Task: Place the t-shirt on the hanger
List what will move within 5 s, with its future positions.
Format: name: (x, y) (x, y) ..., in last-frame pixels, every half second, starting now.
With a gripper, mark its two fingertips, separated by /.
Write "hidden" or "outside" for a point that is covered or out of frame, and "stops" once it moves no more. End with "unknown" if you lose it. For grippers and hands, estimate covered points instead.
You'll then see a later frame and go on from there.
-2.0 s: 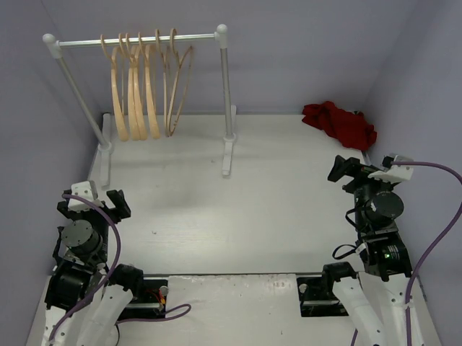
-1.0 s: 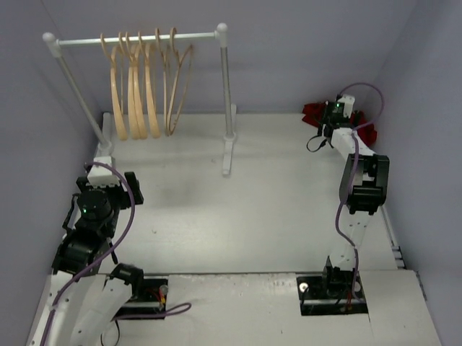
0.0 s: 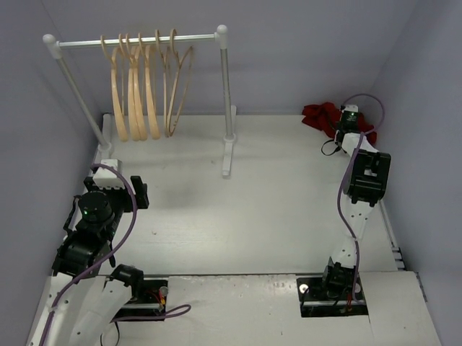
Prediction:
red t-shirt: (341, 125) (300, 115) (234, 197) (240, 205) (237, 203) (235, 206) (235, 206) (234, 205) (228, 201) (222, 198) (211, 204)
robot's left gripper: (120, 183)/(144, 183) (121, 183)/(145, 182) (126, 182)/(150, 183) (133, 182)/(156, 184) (146, 182)/(167, 186) (207, 178)/(225, 186) (227, 186)/(237, 190) (231, 191)/(238, 194) (233, 193)/(233, 193) (187, 159)/(187, 159) (165, 182)/(165, 182)
robot's right gripper: (344, 142)/(344, 142) (299, 84)/(300, 84) (278, 147)/(278, 147) (275, 172)/(275, 172) (261, 166)/(267, 165) (279, 179)/(297, 179) (289, 182)/(306, 184) (288, 184)/(304, 185) (287, 185)/(304, 187) (269, 194)/(280, 194) (256, 194)/(266, 192)

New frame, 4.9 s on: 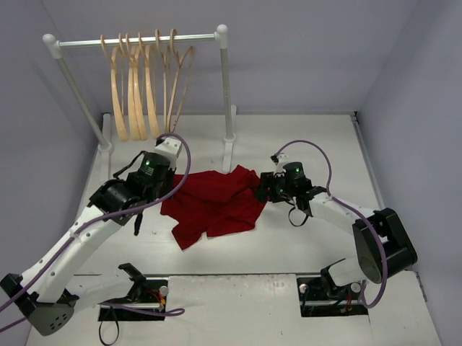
red t-shirt: (212, 203) (209, 206) (209, 206) (211, 157) (221, 131) (226, 146) (220, 169) (219, 203) stops
robot's left gripper: (167, 181)/(167, 181) (161, 194)/(161, 194) (161, 195)/(161, 195) (162, 163)/(162, 163) (144, 69)/(144, 69) (180, 151)/(180, 151) (174, 144)/(174, 144) (161, 212)/(176, 212) (146, 192)/(166, 191) (134, 195)/(155, 193) (131, 195)/(152, 193)
robot's right gripper: (256, 195)/(267, 194) (244, 181)/(255, 174) (235, 184)/(244, 177) (243, 149)/(243, 148) (279, 45)/(279, 45) (260, 146)/(261, 146) (263, 138)/(263, 137) (244, 211)/(255, 202) (230, 173)/(246, 166) (179, 112)/(199, 108) (162, 105)/(182, 104)

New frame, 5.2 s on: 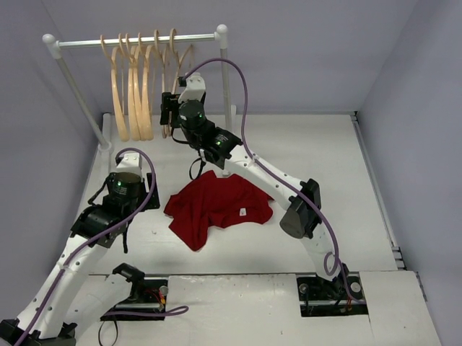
robot's right gripper: (164, 105)/(182, 104) (181, 107)/(193, 107) (188, 115)/(200, 113) (189, 104)/(214, 99) (204, 94)/(220, 90) (201, 99)/(216, 94) (196, 104)/(211, 99) (190, 108)/(204, 103) (192, 110)/(202, 107) (193, 110)/(198, 108) (194, 107)/(195, 106)

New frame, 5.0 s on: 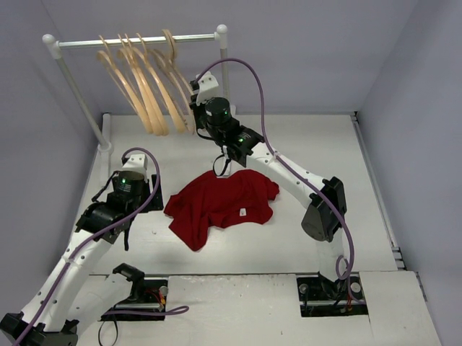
red t-shirt: (219, 203) (219, 203) (219, 203) (219, 203) (219, 203) (219, 203) (219, 203) (219, 203) (218, 200) (213, 194) (209, 194)
beige plastic hanger: (183, 82) (188, 75) (202, 85) (231, 119) (265, 146) (282, 154) (285, 155) (283, 156) (266, 167) (237, 185) (228, 191)
robot's left gripper: (138, 197)/(158, 196) (138, 197)/(158, 196) (139, 198)/(159, 197) (163, 202)/(182, 203) (205, 214)/(220, 219) (213, 217)/(225, 220) (211, 220)/(222, 222) (207, 222)/(214, 222) (200, 209)/(200, 209) (172, 174)/(172, 174) (156, 175)/(156, 175)
robot's right gripper: (194, 106)/(195, 106) (198, 104)/(198, 104) (211, 99)/(211, 99) (248, 142)/(248, 142) (281, 180)/(282, 180) (298, 183)/(299, 183) (298, 184)/(299, 184) (300, 185)/(301, 185) (287, 191)/(287, 191) (268, 208)/(268, 208) (265, 212)/(265, 211)

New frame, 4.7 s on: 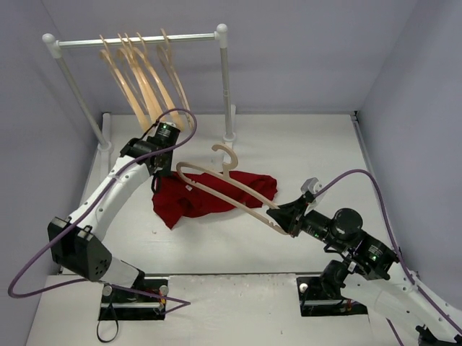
red t-shirt: (209, 194) (208, 194) (203, 192) (188, 186) (195, 193) (194, 194) (196, 184) (200, 178) (203, 177) (201, 176) (194, 187)
beige plastic hanger: (230, 190) (226, 192) (219, 192) (208, 182) (199, 175) (200, 171) (201, 159) (203, 149) (205, 145) (204, 144) (197, 160)
robot's left gripper: (158, 172)/(158, 172) (159, 174)/(159, 174) (160, 174)/(160, 174) (154, 143)/(154, 143) (160, 144)/(160, 144) (153, 144)/(153, 144) (169, 130)/(169, 130) (201, 113)/(201, 113) (190, 118)/(202, 122) (147, 117)/(169, 129) (171, 130)/(182, 150)
robot's right gripper: (266, 209)/(267, 209) (263, 211)/(264, 211) (255, 209)/(255, 208) (251, 197)/(251, 197) (243, 190)/(243, 190) (246, 189)/(247, 189) (247, 182)/(247, 182) (247, 171)/(247, 170) (252, 174)/(253, 173) (252, 167)/(252, 166) (243, 180)/(244, 180)

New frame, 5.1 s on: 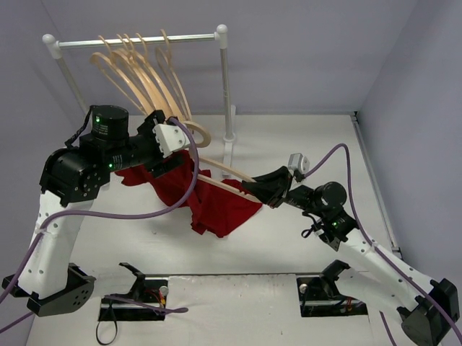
red t-shirt: (192, 191) (191, 196) (192, 197) (192, 198) (191, 199) (193, 202) stops
beige plastic hanger: (195, 165) (193, 172) (194, 174) (194, 173) (194, 175) (200, 173) (203, 165) (205, 167) stops
robot's left gripper: (173, 136)/(181, 157) (176, 159)/(179, 174) (170, 158)/(174, 173) (172, 157)/(176, 172) (179, 171)/(179, 172) (182, 178)/(182, 178) (186, 170)/(187, 171) (189, 175)/(189, 175) (189, 176)/(189, 176) (188, 176)/(188, 176) (186, 179)/(186, 180)
robot's right gripper: (242, 182)/(242, 182) (240, 187)/(240, 186) (243, 185)/(243, 185) (246, 186)/(246, 185) (247, 183)/(247, 183) (250, 171)/(266, 155) (262, 171)/(270, 168) (209, 202)/(219, 199) (192, 201)/(203, 199) (200, 207)/(203, 207) (238, 190)/(238, 190)

